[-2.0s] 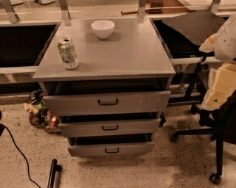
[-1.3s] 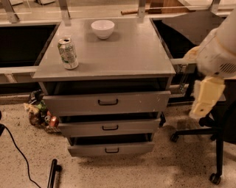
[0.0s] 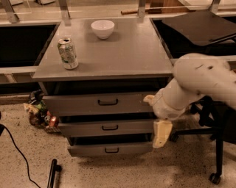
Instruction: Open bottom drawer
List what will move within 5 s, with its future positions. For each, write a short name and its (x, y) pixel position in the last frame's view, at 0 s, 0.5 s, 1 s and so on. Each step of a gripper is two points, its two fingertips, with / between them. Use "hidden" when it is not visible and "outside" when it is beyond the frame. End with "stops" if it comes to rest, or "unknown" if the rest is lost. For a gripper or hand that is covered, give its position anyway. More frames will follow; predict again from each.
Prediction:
white robot gripper with yellow fingers: (144, 100)/(156, 147) (137, 115)/(148, 157) (133, 124)/(144, 164) (130, 133)/(140, 172) (129, 137)/(138, 173) (131, 141)/(140, 174) (131, 144)/(139, 175) (129, 144)/(138, 173) (128, 142)/(136, 171) (127, 140)/(134, 168) (126, 140)/(133, 166)

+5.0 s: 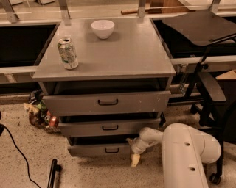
grey drawer with black handle: (111, 146) (111, 146) (111, 148) (111, 152) (111, 156) (111, 156) (111, 156) (111, 156) (111, 156) (111, 157) (112, 159)
white robot gripper with yellow fingers: (126, 140)/(133, 166) (126, 142)/(132, 167) (126, 145)/(129, 165) (127, 154)/(128, 163) (127, 160)/(128, 166) (123, 159)/(130, 180) (122, 157)/(132, 187) (122, 159)/(130, 187) (122, 161)/(126, 183) (122, 164)/(124, 178) (122, 169)/(124, 176)

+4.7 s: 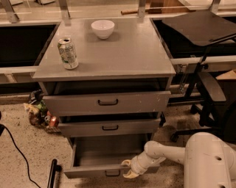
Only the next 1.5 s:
white robot gripper with yellow fingers: (122, 164)/(124, 176) (123, 172)/(124, 177) (125, 173)/(126, 176) (128, 171)/(129, 174)

